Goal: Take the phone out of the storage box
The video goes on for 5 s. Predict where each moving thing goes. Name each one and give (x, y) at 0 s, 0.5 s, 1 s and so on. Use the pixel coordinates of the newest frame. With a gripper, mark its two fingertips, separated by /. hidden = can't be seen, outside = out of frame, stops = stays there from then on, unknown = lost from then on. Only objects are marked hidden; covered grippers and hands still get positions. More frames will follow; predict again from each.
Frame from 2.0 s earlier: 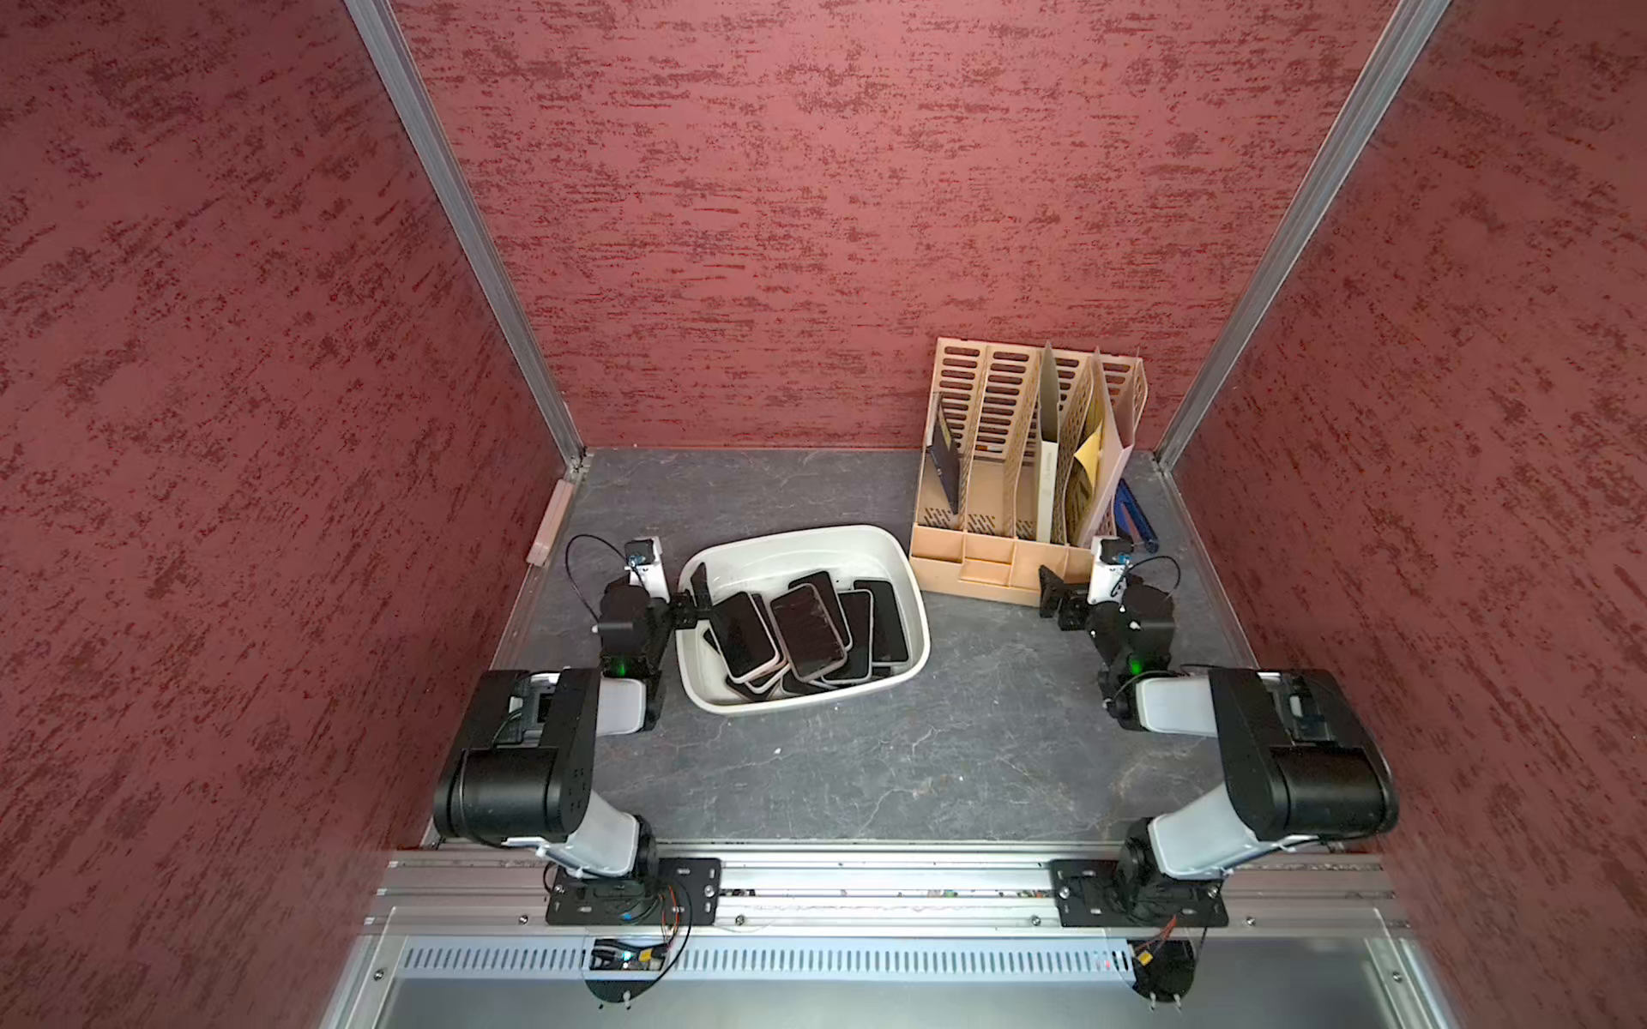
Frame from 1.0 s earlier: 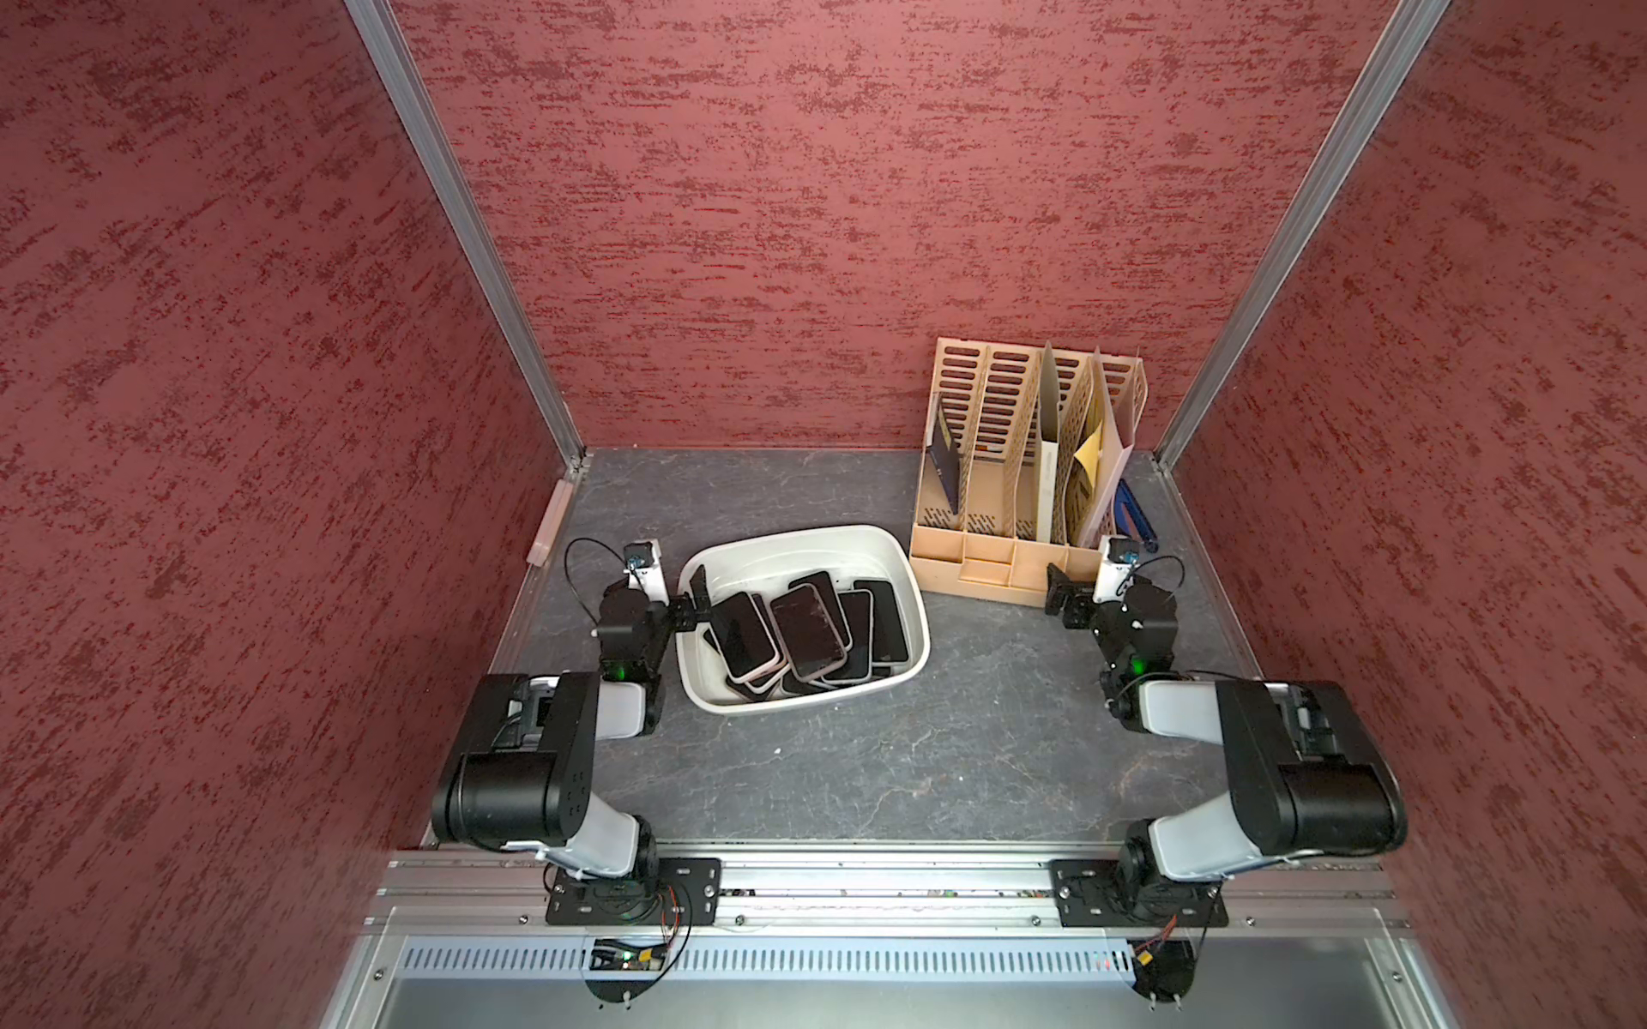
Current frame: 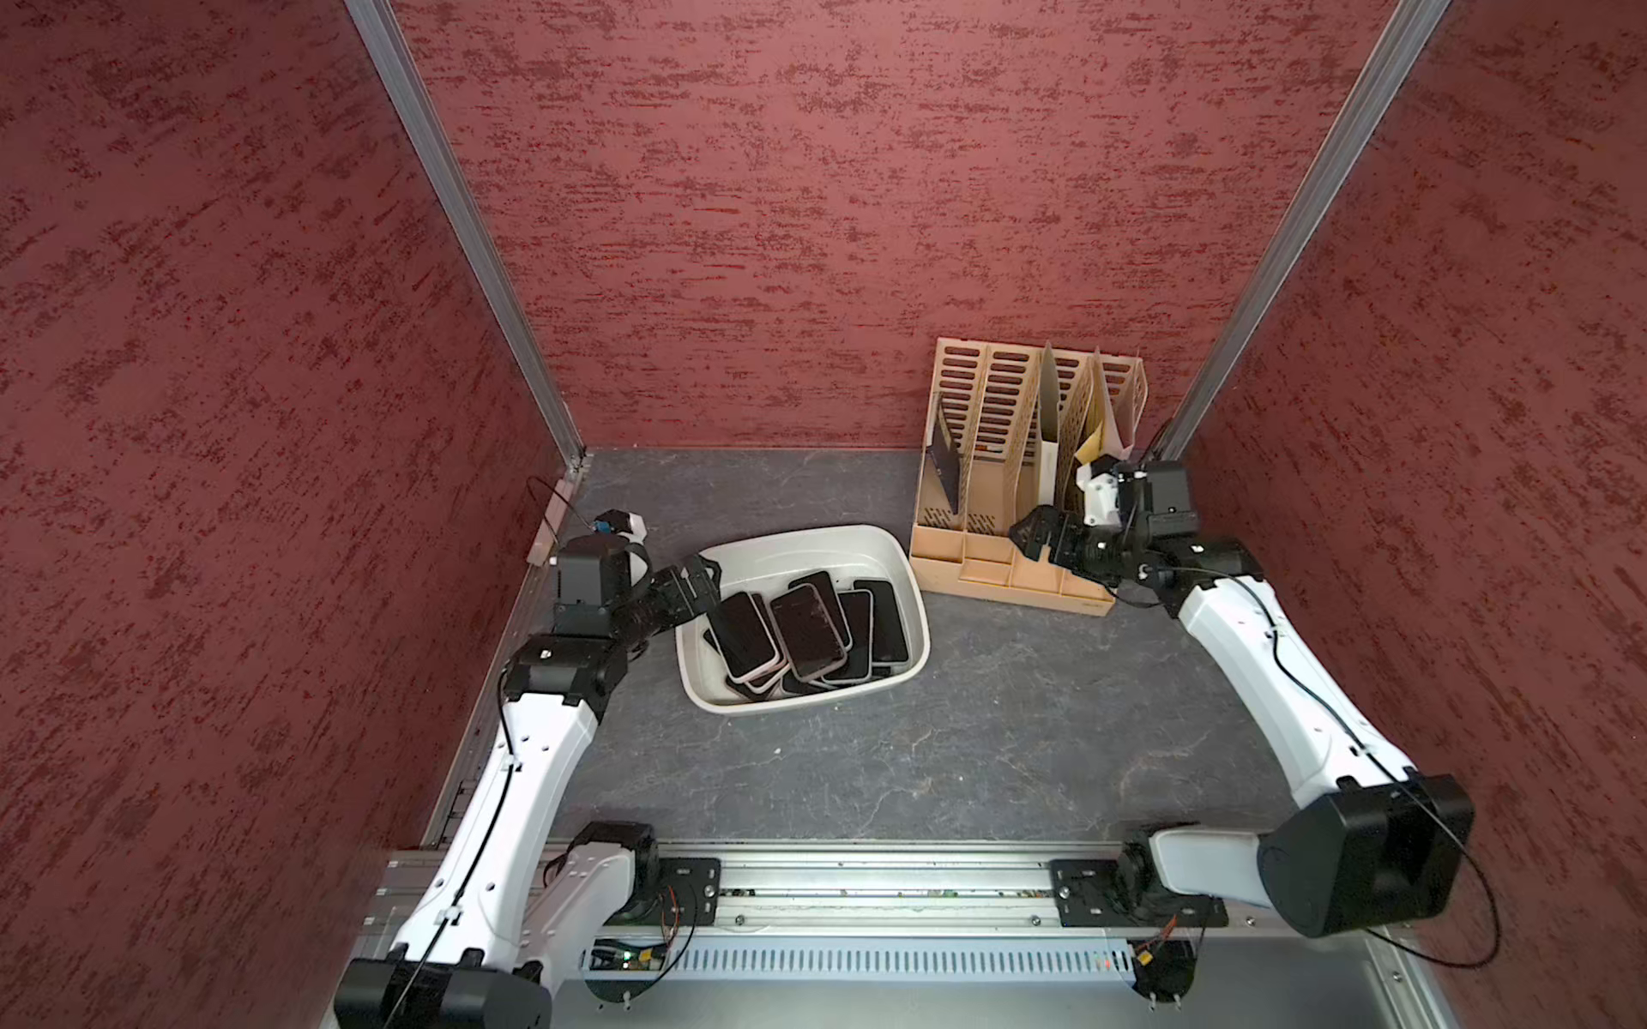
pink-edged phone: (806, 630) (806, 630) (806, 630) (806, 630) (806, 630) (806, 630) (806, 630) (806, 630) (836, 632) (887, 636) (937, 639)
robot's left gripper: (658, 592)/(717, 568) (659, 636)/(720, 608) (658, 656)/(718, 625) (663, 654)/(723, 623) (664, 667)/(724, 635) (663, 672)/(724, 642) (664, 671)/(725, 642) (670, 666)/(729, 636) (674, 659)/(731, 629) (695, 655)/(746, 622) (750, 647)/(791, 613)
robot's right gripper: (1008, 533)/(1061, 553) (934, 610)/(988, 614) (900, 615)/(951, 613) (843, 643)/(900, 626) (795, 661)/(850, 634) (790, 670)/(842, 636) (793, 663)/(841, 626) (801, 664)/(845, 628) (811, 658)/(855, 622) (830, 620)/(880, 593) (900, 643)/(956, 622)

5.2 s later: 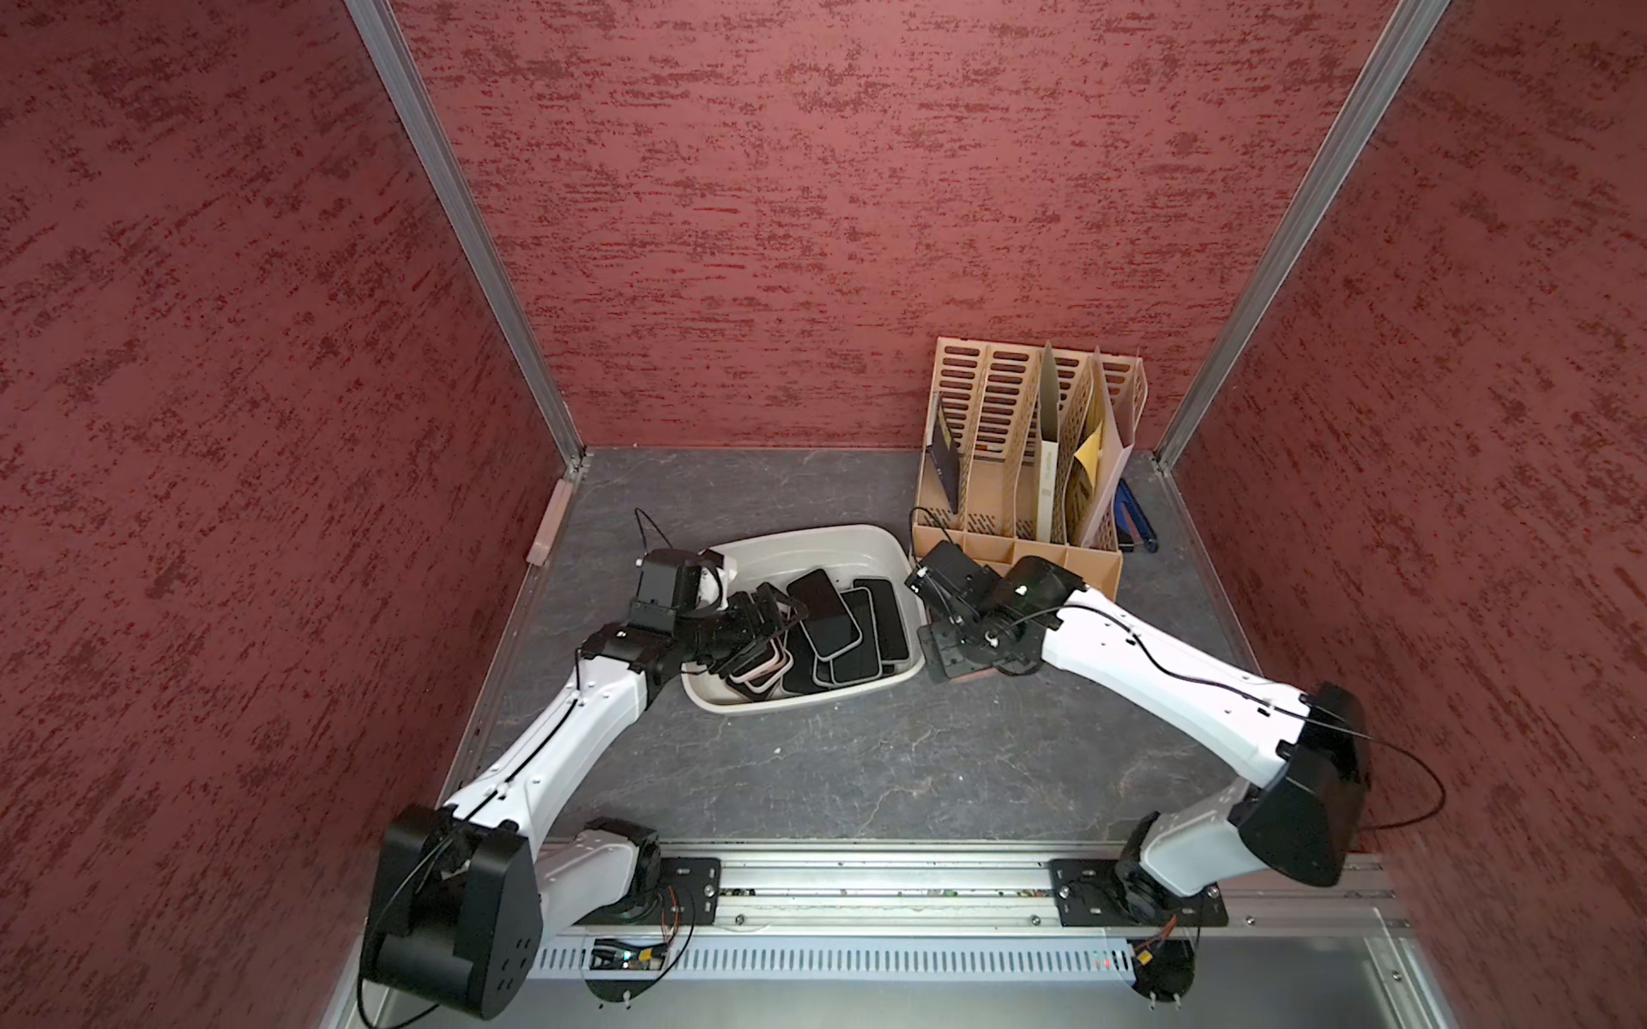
pink-edged phone: (957, 641) (995, 711) (1006, 720) stops
white-edged black phone: (823, 612) (823, 612) (823, 612) (823, 612) (823, 612) (823, 612) (824, 612) (829, 605) (841, 579) (926, 634) (973, 722)
robot's left gripper: (766, 644)/(806, 611) (790, 638)/(832, 609) (780, 639)/(824, 610) (725, 634)/(768, 597) (723, 648)/(766, 612) (720, 655)/(762, 617) (716, 656)/(757, 616) (718, 665)/(758, 624) (732, 656)/(766, 615) (768, 644)/(802, 608) (775, 634)/(807, 598)
robot's right gripper: (937, 657)/(996, 640) (978, 687)/(1004, 683) (944, 685)/(1001, 680) (837, 611)/(898, 596) (803, 636)/(858, 606) (802, 636)/(852, 602) (808, 637)/(852, 604) (813, 633)/(850, 606) (821, 596)/(866, 579) (904, 632)/(952, 617) (959, 762)/(1006, 752)

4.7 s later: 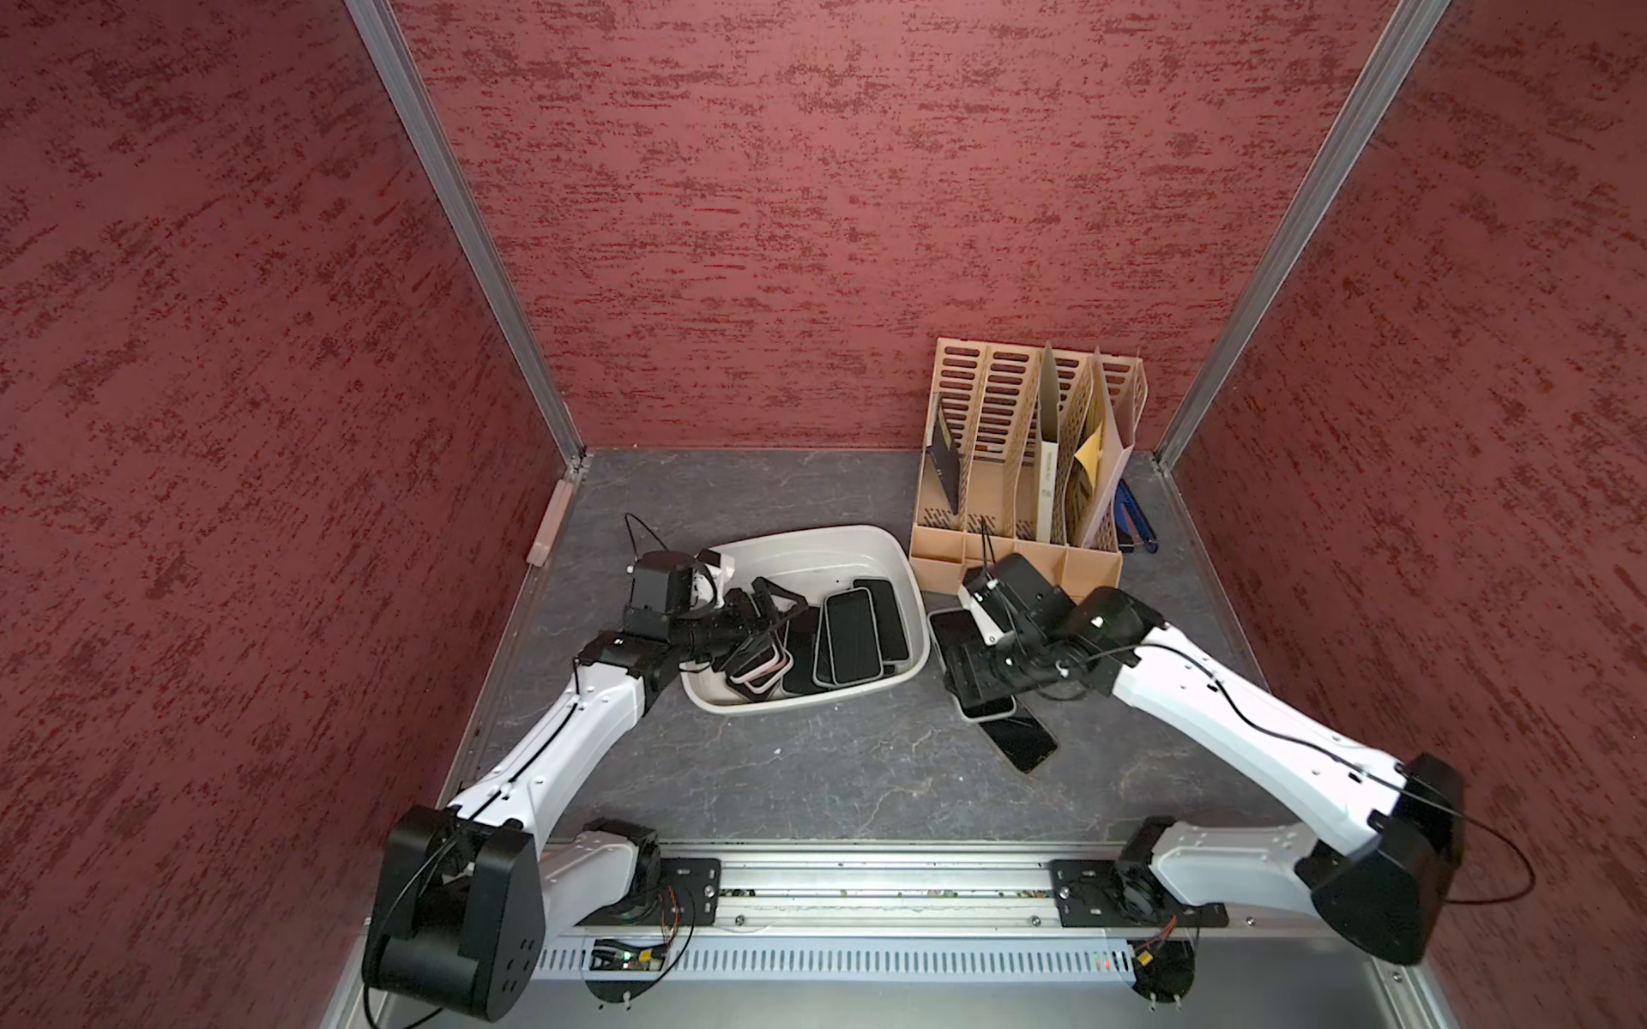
pink-edged phone: (1006, 720) (1014, 718) (1021, 716) (1030, 707) stops
white-edged black phone: (970, 664) (975, 761) (964, 748) (968, 734) stops
robot's left gripper: (772, 638)/(806, 603) (774, 632)/(806, 596) (770, 635)/(803, 598) (766, 643)/(800, 606) (759, 651)/(795, 614) (719, 644)/(769, 606) (713, 644)/(766, 607) (722, 656)/(774, 619) (724, 654)/(771, 621) (731, 648)/(774, 619) (758, 638)/(804, 613)
robot's right gripper: (946, 685)/(995, 671) (953, 781)/(999, 770) (940, 769)/(987, 757) (941, 739)/(1001, 725) (929, 699)/(988, 685) (900, 619)/(965, 611) (849, 627)/(911, 613) (857, 639)/(917, 622) (861, 643)/(920, 622) (863, 641)/(923, 621) (878, 622)/(941, 608)

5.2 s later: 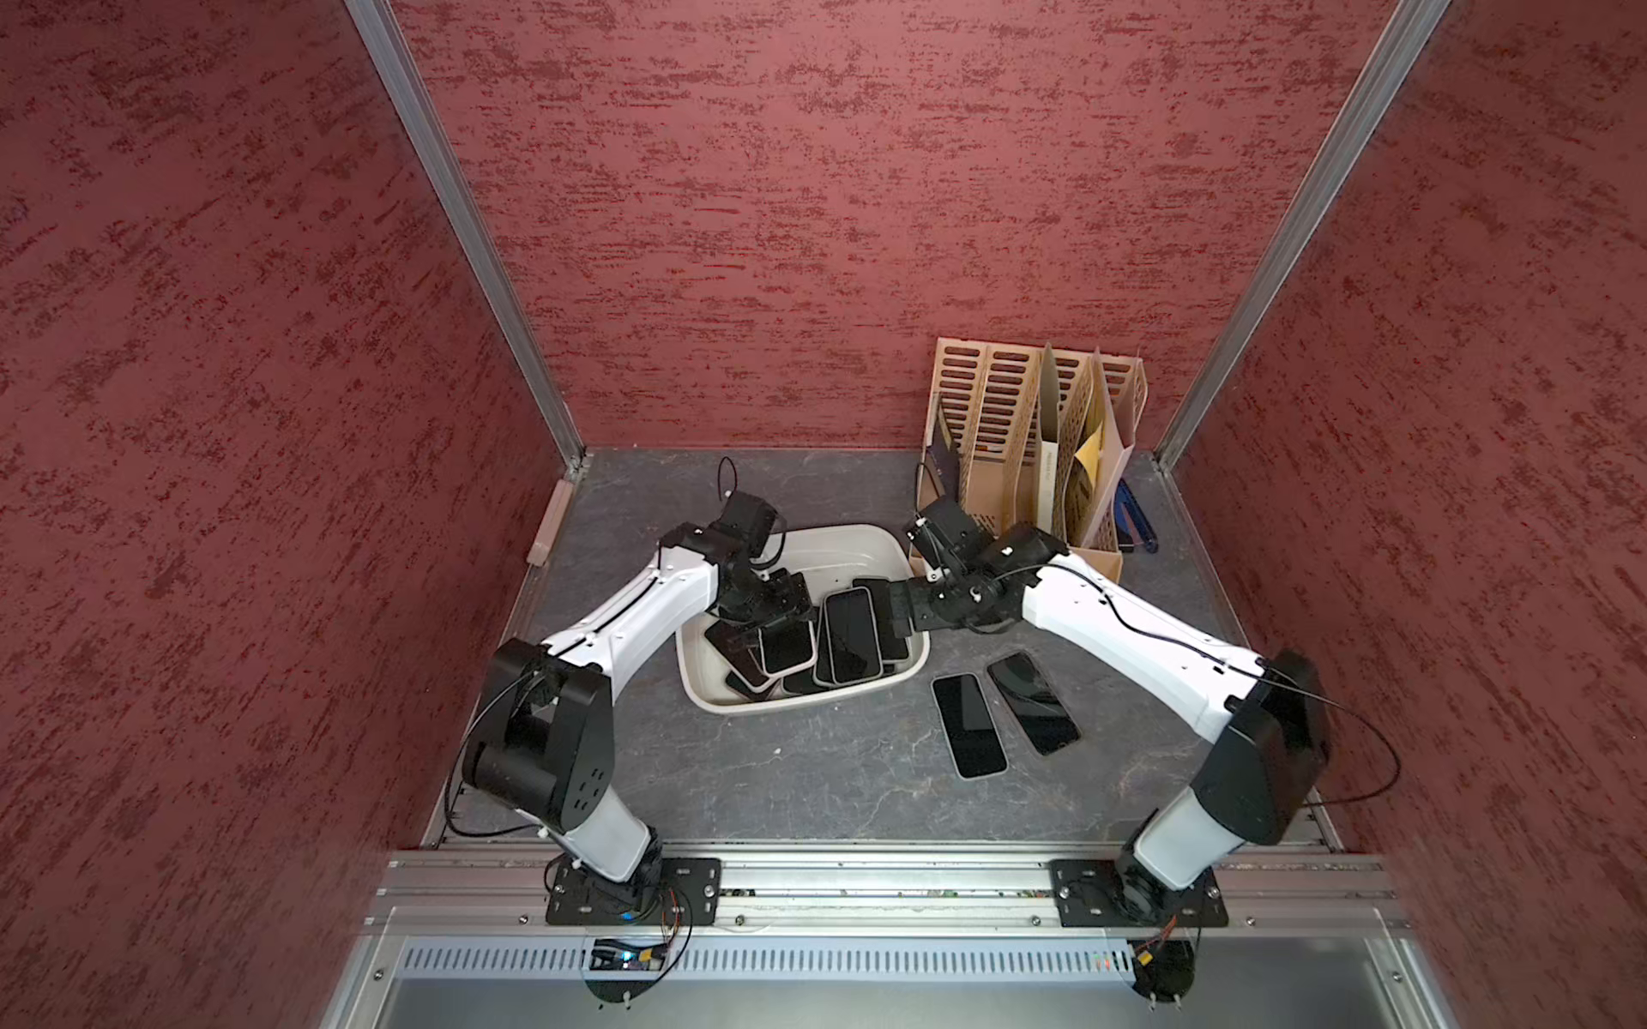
pale-cased black phone: (782, 628) (852, 687) (912, 765) (919, 777) (904, 762) (894, 757) (907, 747) stops
robot's left gripper: (767, 640)/(814, 618) (830, 690)/(885, 681) (895, 772)/(954, 771) (892, 783)/(949, 775) (880, 766)/(935, 754) (862, 764)/(917, 755) (880, 751)/(943, 748) (874, 739)/(942, 732) (811, 696)/(879, 669) (716, 681)/(773, 630) (714, 708)/(771, 659)
robot's right gripper: (892, 620)/(955, 611) (934, 625)/(1000, 626) (969, 633)/(1034, 638) (975, 649)/(1040, 650) (972, 649)/(1037, 650) (968, 653)/(1031, 654) (985, 653)/(1052, 654) (988, 633)/(1056, 634) (943, 623)/(1004, 621) (839, 622)/(896, 608) (823, 621)/(879, 600)

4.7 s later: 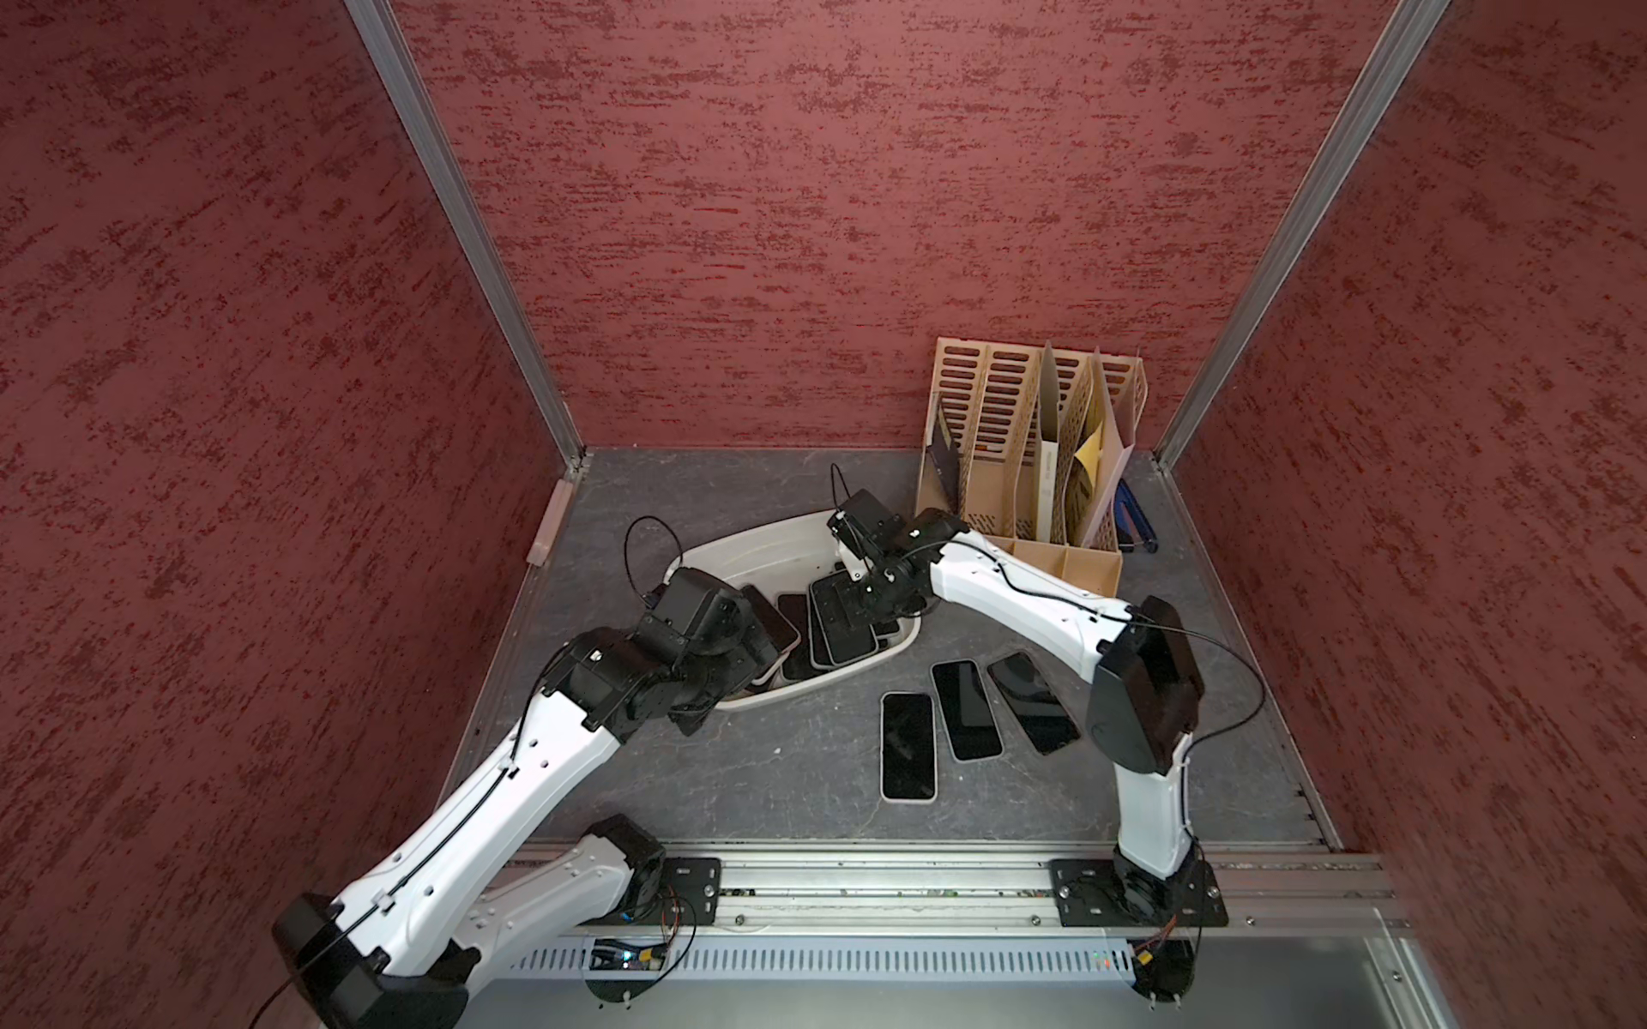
white-edged black phone: (841, 617) (841, 617) (841, 617) (844, 616) (847, 615) (848, 614) (846, 611) (844, 608) (862, 612) (889, 633) (901, 675)
robot's left gripper: (715, 696)/(772, 646) (713, 707)/(769, 658) (706, 709)/(760, 658) (706, 714)/(759, 663) (704, 714)/(756, 663) (707, 719)/(758, 668) (707, 724)/(758, 673) (721, 712)/(772, 664) (751, 700)/(808, 666) (752, 674)/(807, 644) (764, 690)/(825, 669)
robot's right gripper: (827, 626)/(884, 608) (820, 617)/(874, 595) (819, 627)/(872, 603) (815, 625)/(868, 601) (824, 616)/(876, 589) (824, 618)/(877, 597) (825, 619)/(872, 600) (822, 613)/(867, 596) (831, 583)/(878, 576) (860, 615)/(909, 609) (886, 675)/(935, 674)

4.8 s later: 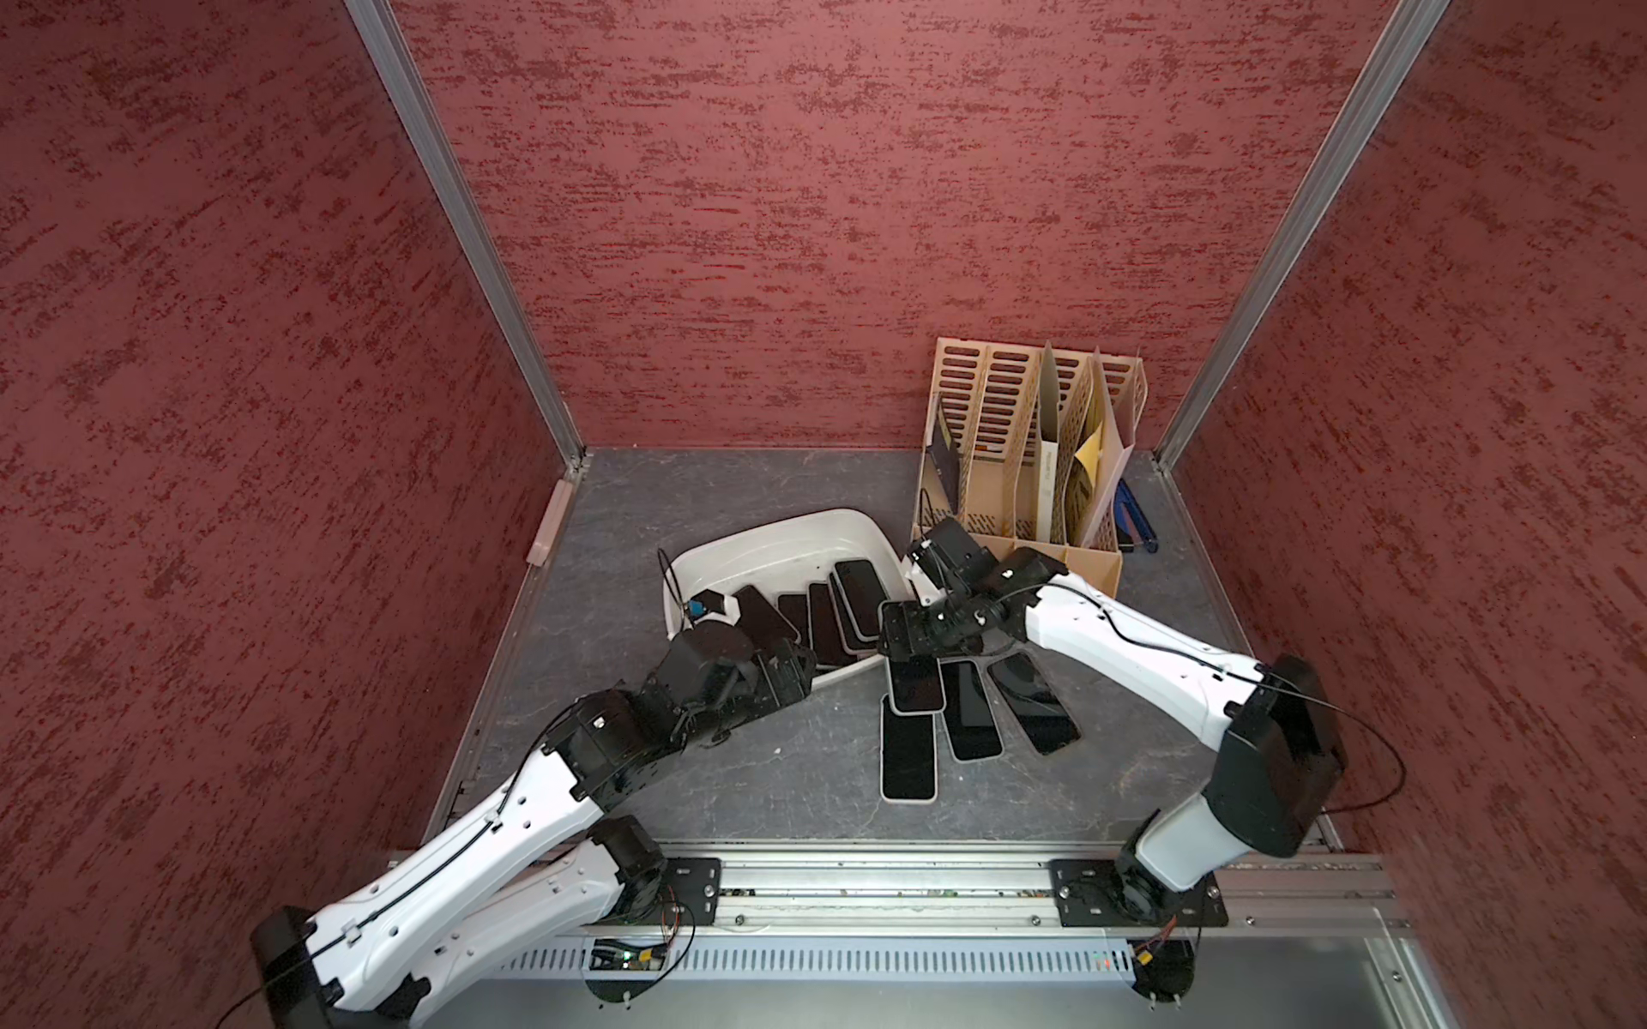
white-edged black phone: (911, 661) (887, 697) (863, 732) (845, 755) stops
robot's left gripper: (756, 683)/(814, 658) (755, 693)/(818, 671) (725, 710)/(788, 681) (701, 721)/(765, 690) (696, 724)/(760, 692) (684, 728)/(742, 683) (682, 732)/(731, 678) stops
robot's right gripper: (878, 650)/(927, 647) (886, 711)/(935, 714) (839, 737)/(889, 745) (814, 744)/(865, 752) (811, 743)/(867, 751) (801, 711)/(864, 698) (736, 676)/(782, 633) (743, 643)/(784, 600) stops

